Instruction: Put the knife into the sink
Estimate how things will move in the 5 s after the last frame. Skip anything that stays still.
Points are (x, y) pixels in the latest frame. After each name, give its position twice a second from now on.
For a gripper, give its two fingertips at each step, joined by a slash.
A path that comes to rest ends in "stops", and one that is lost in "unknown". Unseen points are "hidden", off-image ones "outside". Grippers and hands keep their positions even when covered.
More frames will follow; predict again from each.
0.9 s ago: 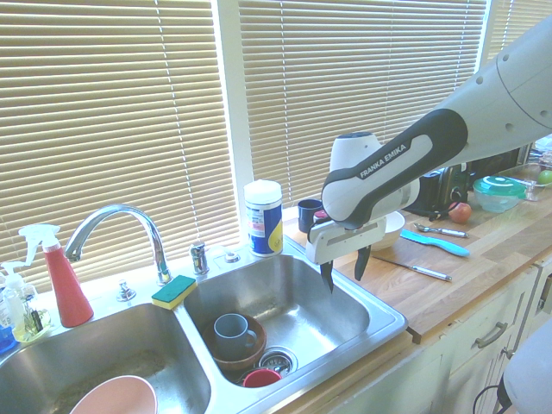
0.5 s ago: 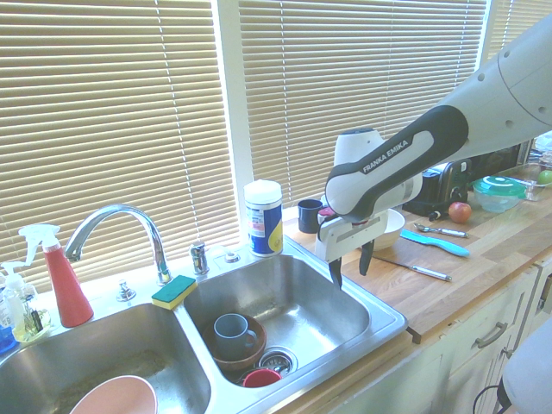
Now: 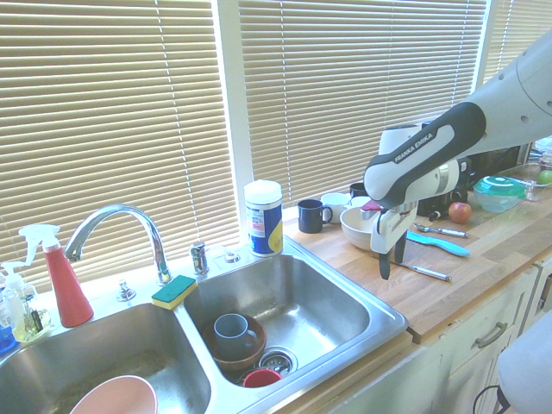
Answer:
silver metal knife: (412, 267) (412, 267) (412, 267) (412, 267) (409, 266) (404, 263) (385, 254) (330, 261) (293, 293) (285, 312) (286, 324)
robot gripper: (386, 279)/(398, 264) (415, 274)/(428, 259) (421, 275)/(433, 261) (425, 273)/(433, 264) (424, 272)/(430, 266) (421, 272)/(426, 267) (400, 263)/(405, 259) (344, 275)/(350, 271) (303, 311)/(309, 307) (295, 330)/(301, 327) (296, 343)/(301, 340)

